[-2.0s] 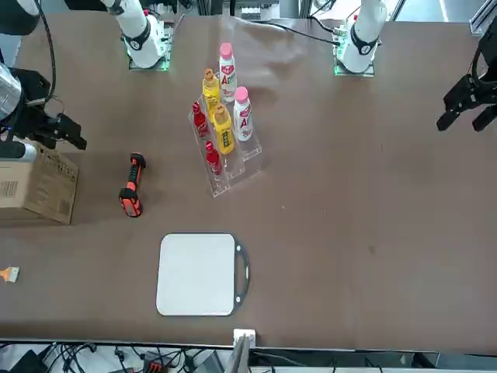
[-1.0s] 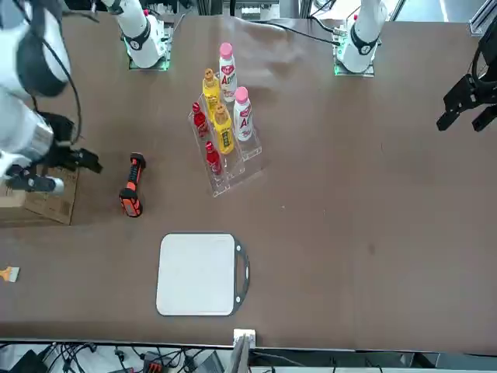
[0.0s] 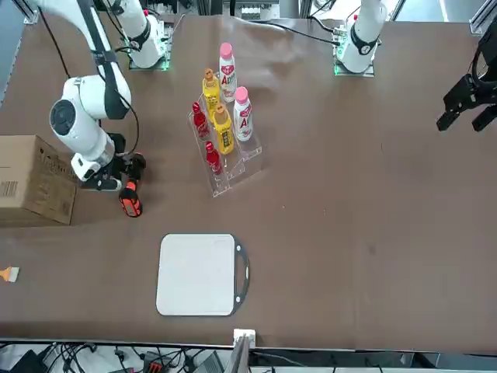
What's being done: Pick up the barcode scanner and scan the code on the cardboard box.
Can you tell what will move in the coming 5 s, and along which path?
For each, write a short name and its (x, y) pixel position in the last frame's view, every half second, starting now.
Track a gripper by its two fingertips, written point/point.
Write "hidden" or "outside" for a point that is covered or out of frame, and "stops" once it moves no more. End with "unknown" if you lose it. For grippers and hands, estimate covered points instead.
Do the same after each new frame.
orange and black barcode scanner: (132, 187) (132, 187) (132, 187) (132, 187) (132, 187) (129, 189) (92, 175) (36, 162) (15, 159) (7, 160) (1, 161)
left gripper: (140, 176)/(122, 175) (141, 176)/(124, 175) (144, 174)/(127, 173) (141, 174)/(129, 172) (139, 173)/(130, 172) (137, 173)/(127, 171) (102, 157)/(89, 155) (49, 143)/(33, 141) (28, 140)/(13, 138) (17, 140)/(6, 139) (9, 141)/(0, 139)

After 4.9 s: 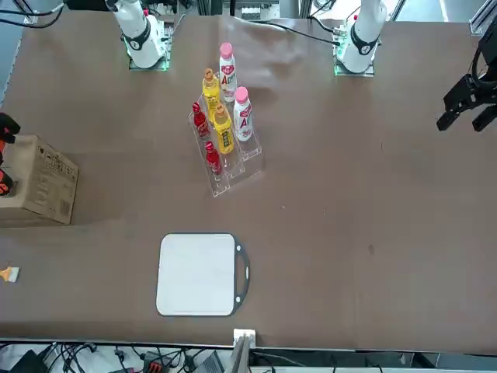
orange and black barcode scanner: (1, 161) (1, 161) (8, 163) (27, 167) (79, 180) (118, 189) (129, 187) (133, 186) stops
left gripper: (9, 141)/(0, 139) (9, 141)/(0, 139) (19, 142)/(5, 141) (40, 147)/(23, 145) (91, 161)/(76, 159) (128, 173)/(115, 171) (138, 173)/(127, 170) (142, 173)/(129, 171) (144, 175)/(129, 172) (137, 172)/(117, 169) (99, 157)/(75, 154)

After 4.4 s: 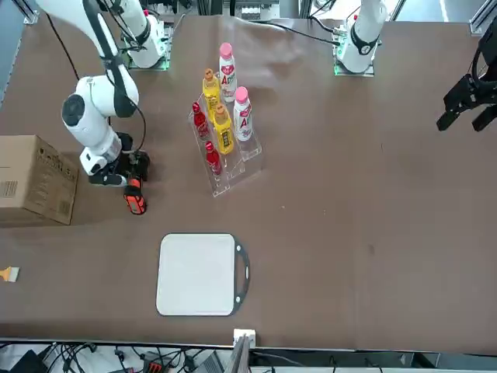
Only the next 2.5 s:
left gripper: (146, 176)/(128, 173) (108, 161)/(85, 158) (71, 147)/(43, 142) (63, 141)/(33, 137) (66, 138)/(35, 136) (68, 134)/(38, 134)

